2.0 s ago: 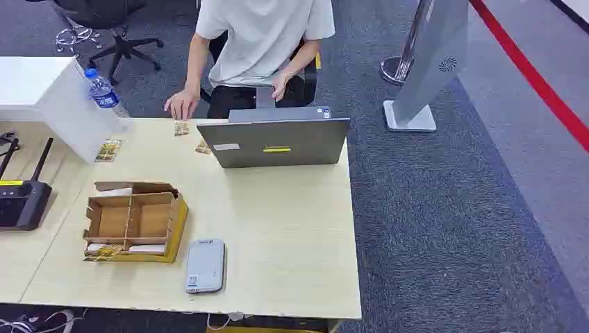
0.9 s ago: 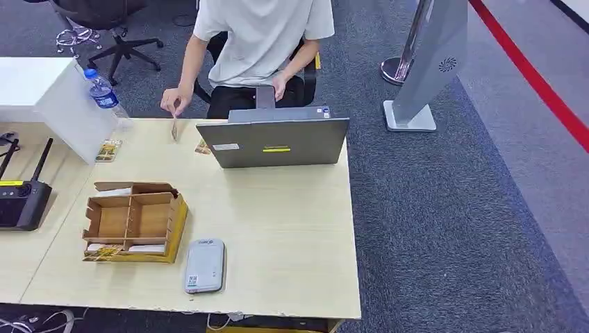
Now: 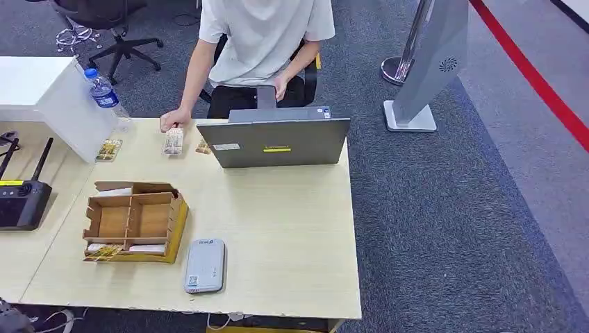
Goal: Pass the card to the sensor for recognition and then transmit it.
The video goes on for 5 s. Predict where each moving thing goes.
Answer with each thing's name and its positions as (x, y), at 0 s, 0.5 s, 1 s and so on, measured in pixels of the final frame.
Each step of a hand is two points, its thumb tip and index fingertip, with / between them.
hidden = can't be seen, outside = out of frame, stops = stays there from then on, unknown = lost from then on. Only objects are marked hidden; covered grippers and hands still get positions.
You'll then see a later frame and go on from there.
yellow printed card: (174, 141) (160, 143) (159, 138) (148, 114) (135, 86) (127, 63) (140, 78) (177, 160) (190, 237) (170, 264) (176, 268)
robot hand: outside outside outside outside outside (130, 68)/(124, 51) (144, 82)/(142, 71) (178, 164)/(182, 155) (188, 242)/(194, 231) (172, 267)/(176, 257) (175, 270)/(180, 260)
human hand on the left: (175, 126)/(167, 131) (170, 131)/(167, 135) (166, 128)/(168, 132) (154, 105)/(158, 111) (140, 79)/(144, 84) (141, 66)/(143, 74) (191, 109)/(183, 120) (193, 112)/(184, 116) (203, 33)/(196, 38) outside outside

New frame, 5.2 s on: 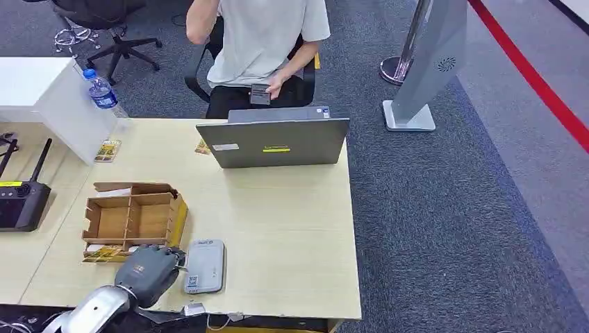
yellow printed card: (179, 268) (197, 266) (197, 216) (175, 126) (173, 83) (194, 106) (193, 137) (189, 140) stops
robot hand: (178, 270)/(183, 259) (197, 268)/(202, 257) (203, 219)/(207, 209) (178, 130)/(178, 120) (167, 89)/(170, 71) (190, 113)/(182, 65) (179, 204)/(185, 145) (159, 250)/(175, 196) (145, 271)/(163, 219) (135, 266)/(145, 215) (123, 265)/(130, 213)
human hand on the left: outside outside outside (201, 72)/(182, 89) (193, 73)/(186, 90) (188, 103)/(184, 116) (180, 132)/(174, 137) stops

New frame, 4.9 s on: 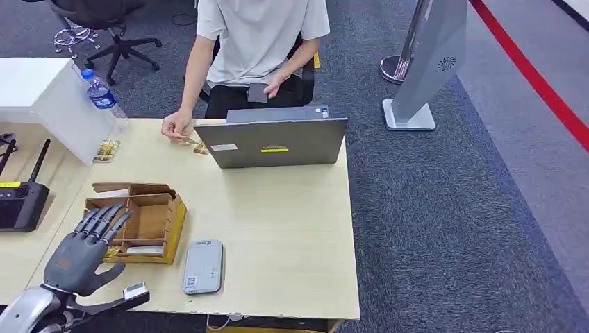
yellow printed card: (104, 252) (104, 252) (104, 252) (104, 251) (103, 248) (102, 245) (98, 237) (90, 184) (102, 115) (145, 86) (169, 133)
robot hand: (123, 264)/(131, 212) (121, 265)/(126, 214) (116, 262)/(120, 211) (111, 259)/(114, 214) (108, 254)/(111, 226) (105, 249)/(108, 238) (103, 239)/(105, 231) (95, 186)/(98, 178) (105, 119)/(109, 106) (136, 86)/(139, 52) (126, 101)/(117, 29)
human hand on the left: (178, 134)/(173, 138) (178, 135)/(174, 139) (177, 135)/(173, 138) (177, 134)/(172, 137) (177, 134)/(173, 138) (178, 134)/(173, 138) (177, 135)/(172, 139) (163, 126)/(161, 132) (142, 102)/(143, 112) (134, 84)/(135, 94) (158, 128)/(154, 133)

